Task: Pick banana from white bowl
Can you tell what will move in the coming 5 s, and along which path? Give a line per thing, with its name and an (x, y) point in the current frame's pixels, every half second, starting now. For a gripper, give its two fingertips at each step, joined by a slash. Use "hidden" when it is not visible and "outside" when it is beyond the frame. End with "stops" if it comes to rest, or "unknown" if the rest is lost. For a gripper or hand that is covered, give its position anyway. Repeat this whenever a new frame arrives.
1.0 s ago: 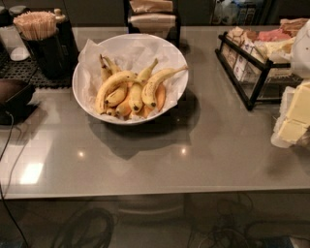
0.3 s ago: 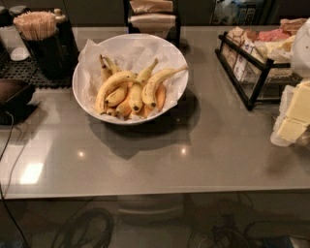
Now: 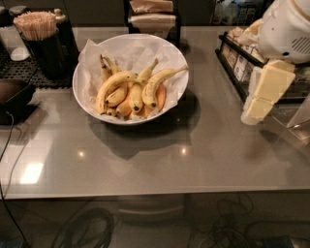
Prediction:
robot gripper: (248, 121)/(239, 40) (200, 87)/(189, 17) (169, 64)/(162, 0) (175, 79)/(164, 15) (175, 82)/(165, 27) (170, 79)/(164, 38) (166, 87)/(162, 47) (163, 94)/(159, 59) (163, 97)/(158, 64) (167, 94)/(160, 66) (166, 94)/(160, 69)

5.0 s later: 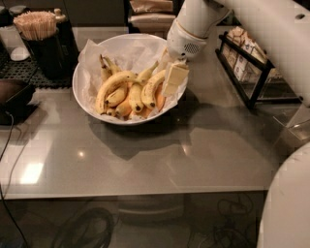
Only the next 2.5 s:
curved yellow banana: (156, 84) (155, 85) (154, 86) (161, 91) (169, 95) (174, 98)
robot gripper: (166, 94)/(160, 69) (164, 91)/(159, 71) (161, 87)/(158, 74) (172, 92)/(170, 78) (183, 97)/(182, 82) (191, 100)/(189, 85)

